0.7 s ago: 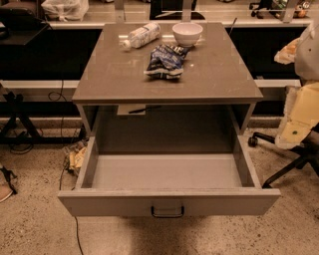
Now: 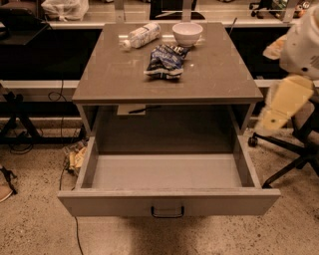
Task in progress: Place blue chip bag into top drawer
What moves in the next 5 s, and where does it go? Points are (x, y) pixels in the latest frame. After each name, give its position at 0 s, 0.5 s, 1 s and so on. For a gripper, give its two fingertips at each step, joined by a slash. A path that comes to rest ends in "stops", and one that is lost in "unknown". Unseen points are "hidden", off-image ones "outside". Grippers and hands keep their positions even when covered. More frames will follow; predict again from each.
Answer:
blue chip bag: (166, 61) (166, 61) (166, 61) (166, 61) (166, 61) (164, 62) (162, 62) (170, 62) (184, 64) (183, 68) (185, 85)
robot gripper with yellow fingers: (262, 132)/(263, 117) (211, 101)/(213, 90) (183, 88)/(185, 77) (168, 85)/(172, 73) (160, 81)/(165, 69) (159, 79)/(164, 68) (159, 76)/(163, 66) (169, 69)/(172, 65) (185, 68)/(187, 64) (185, 72)/(187, 68) (188, 89)/(191, 84)

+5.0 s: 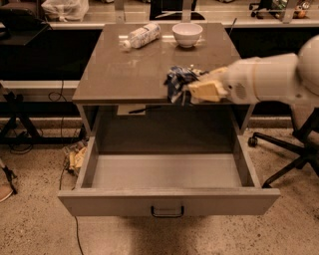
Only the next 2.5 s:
blue chip bag: (185, 85) (189, 109) (192, 133) (182, 128) (174, 131) (171, 133)
robot gripper with yellow fingers: (188, 89)/(191, 84) (190, 112)/(193, 108) (193, 136)/(196, 131) (182, 131)/(185, 127) (174, 133)/(177, 129) (171, 134)/(174, 130)

